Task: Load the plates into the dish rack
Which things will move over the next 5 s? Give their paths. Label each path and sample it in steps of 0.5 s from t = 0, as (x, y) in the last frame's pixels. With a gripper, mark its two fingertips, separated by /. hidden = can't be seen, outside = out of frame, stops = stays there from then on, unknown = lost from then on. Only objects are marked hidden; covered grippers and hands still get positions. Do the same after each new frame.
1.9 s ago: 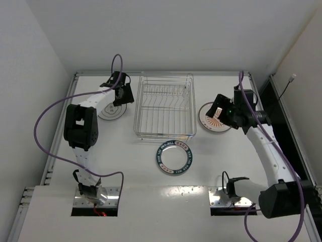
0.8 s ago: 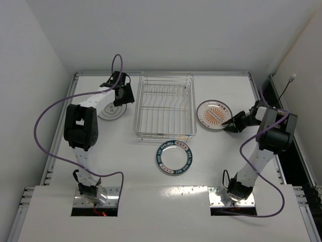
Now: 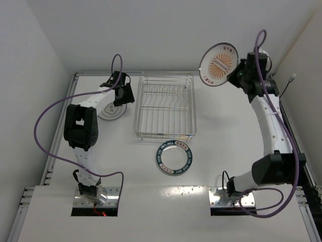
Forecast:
orange sunburst plate: (219, 65) (197, 82) (189, 84) (186, 89) (186, 91) stops
green-rimmed plate: (174, 157) (174, 157) (174, 157) (174, 157) (174, 157) (174, 157) (174, 157) (169, 154) (171, 158) (179, 133) hidden
right gripper: (227, 77)/(228, 79) (198, 83)/(201, 84) (187, 86)/(192, 87) (183, 97)/(197, 98) (195, 124)/(209, 126) (192, 152)/(201, 159) (184, 156)/(193, 166) (182, 159)/(184, 163) (182, 159)/(183, 161) (187, 125)/(189, 127) (173, 95)/(175, 96)

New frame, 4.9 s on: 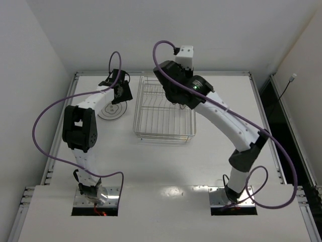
white plate with thin dark rings: (111, 107) (111, 107) (111, 107) (111, 107) (111, 107) (111, 107) (111, 107) (111, 107) (111, 107) (118, 103) (114, 84)
left gripper: (113, 104)/(132, 99) (113, 105)/(132, 99) (113, 105)/(132, 99) (113, 105)/(132, 99) (113, 104)/(132, 99) (113, 104)/(132, 99) (109, 102)/(130, 96) (93, 113)/(114, 99) (92, 121)/(102, 107) (106, 112)/(108, 108) (104, 96)/(104, 94)
right gripper: (172, 97)/(175, 98) (176, 90)/(179, 91) (175, 89)/(178, 90) (172, 91)/(175, 92) (171, 93)/(174, 94) (170, 95)/(173, 97) (172, 96)/(176, 96) (171, 93)/(183, 88) (181, 114)/(193, 115) (190, 122)/(200, 124) (184, 123)/(196, 129)

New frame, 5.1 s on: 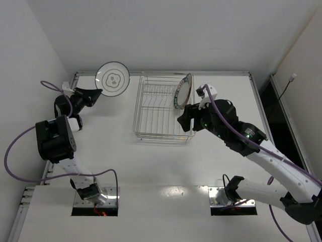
white plate with thin dark rings: (112, 79) (140, 84) (159, 90) (175, 94) (179, 94) (180, 94) (181, 92) (182, 91) stops
left gripper: (102, 91)/(103, 90) (129, 95)/(130, 93) (144, 98)/(145, 96) (142, 96)/(140, 90) (128, 98)/(133, 89) (126, 99)/(133, 91) stops
right gripper: (181, 124)/(195, 130) (161, 103)/(175, 108) (164, 82)/(174, 90) (179, 86)/(182, 89) (179, 92)/(182, 93) (179, 90)/(182, 91) (179, 85)/(182, 86) (180, 83)/(183, 84) (179, 82)/(182, 82) stops

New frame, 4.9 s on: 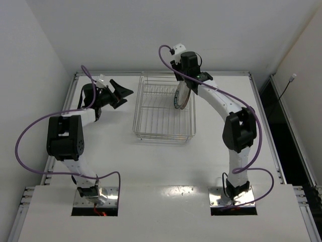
white plate with thin dark rings: (182, 89) (182, 88) (178, 86) (178, 86) (178, 86) (176, 89) (177, 87) (179, 86) (180, 89) (178, 93) (176, 95)
right gripper: (179, 80)/(182, 81) (179, 80)/(182, 80) (178, 77)/(181, 78) (178, 77)/(181, 78) (178, 78)/(181, 79) (176, 81)/(179, 81) (177, 78)/(180, 78) (178, 76)/(181, 77) (180, 79)/(183, 80) (177, 80)/(187, 80) (189, 94)/(203, 96)

